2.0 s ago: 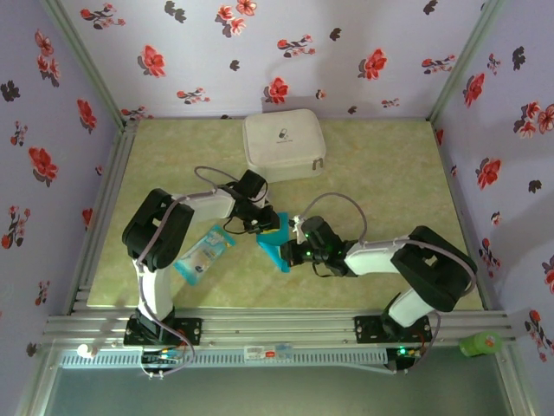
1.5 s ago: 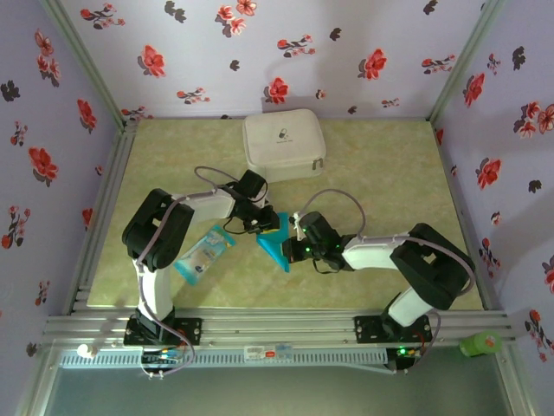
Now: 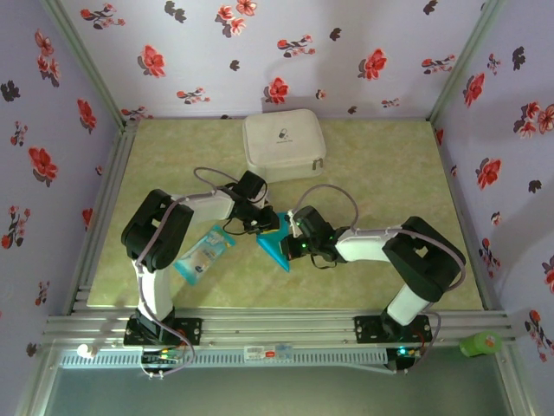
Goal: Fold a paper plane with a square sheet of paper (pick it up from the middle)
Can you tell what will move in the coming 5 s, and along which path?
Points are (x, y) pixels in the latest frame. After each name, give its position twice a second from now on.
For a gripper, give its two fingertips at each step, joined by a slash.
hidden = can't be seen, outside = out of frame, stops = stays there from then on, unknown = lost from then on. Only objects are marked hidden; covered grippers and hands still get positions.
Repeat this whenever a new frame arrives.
robot's left gripper: (274, 230)/(278, 229) (274, 230)/(278, 229) (274, 230)/(278, 229) (274, 230)/(278, 229) (274, 230)/(278, 229) (274, 230)/(278, 229) (274, 230)/(278, 229) (271, 219)/(279, 217) (268, 237)/(269, 237) (275, 240)/(275, 240) (273, 245)/(274, 245)

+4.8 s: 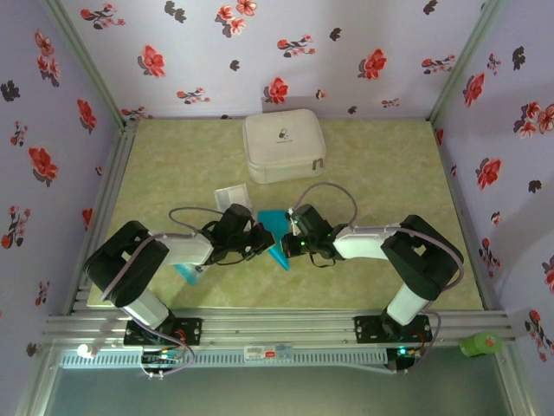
robot's right gripper: (285, 244)/(285, 244) (285, 244)/(285, 244) (287, 236)/(299, 235) (277, 254)/(277, 254) (275, 255)/(275, 255) (279, 261)/(279, 261) (276, 260)/(276, 260) (280, 262)/(280, 262) (283, 265)/(283, 265) (291, 266)/(292, 266) (277, 254)/(277, 254)

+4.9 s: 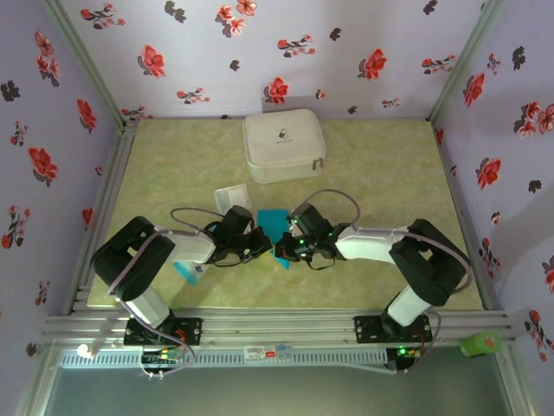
robot's left gripper: (271, 247)/(271, 246) (271, 247)/(271, 247) (276, 241)/(276, 241) (266, 239)/(267, 239) (257, 235)/(258, 235) (264, 232)/(266, 232) (265, 242)/(266, 242) (255, 239)/(256, 238) (257, 229)/(259, 228) (270, 242)/(270, 242) (270, 242)/(270, 242)

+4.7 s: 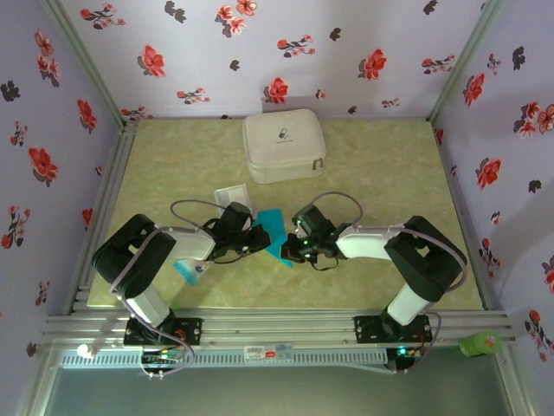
robot's left gripper: (270, 242)/(270, 242) (270, 242)/(270, 242) (270, 242)/(270, 242) (270, 242)/(270, 242) (280, 245)/(280, 245) (263, 228)/(271, 225) (256, 235)/(264, 232) (256, 232)/(263, 227) (257, 233)/(264, 227) stops
robot's right gripper: (282, 255)/(283, 255) (272, 255)/(272, 255) (277, 259)/(277, 259) (292, 266)/(293, 267) (307, 247)/(315, 250) (299, 244)/(306, 247) (296, 242)/(300, 244) (294, 239)/(295, 240) (296, 238)/(296, 238) stops

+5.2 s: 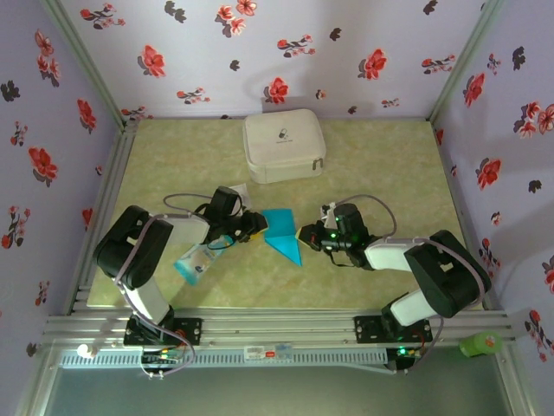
robot's left gripper: (262, 231)/(268, 226) (265, 226)/(269, 222) (264, 227)/(269, 223) (266, 227)/(268, 226) (261, 223)/(261, 223) (261, 224)/(261, 224) (260, 224)/(260, 224) (261, 225)/(261, 225) (253, 226)/(260, 219) (254, 221)/(265, 210) (261, 221)/(266, 216)
robot's right gripper: (297, 235)/(297, 235) (298, 234)/(298, 234) (298, 234)/(298, 234) (298, 234)/(298, 234) (304, 232)/(310, 236) (289, 254)/(296, 249) (286, 251)/(294, 243) (286, 250)/(292, 243) (286, 246)/(288, 244) stops

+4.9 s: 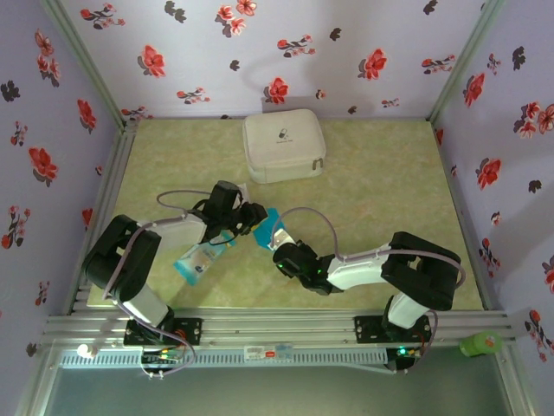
robot's left gripper: (261, 221)/(267, 215) (262, 220)/(265, 217) (262, 217)/(263, 216) (258, 215)/(262, 211) (256, 217)/(260, 213) (256, 218)/(260, 214) (258, 219)/(262, 215) (272, 222)/(275, 219) (273, 226)/(276, 224) (271, 233)/(272, 232) (268, 235)/(269, 234)

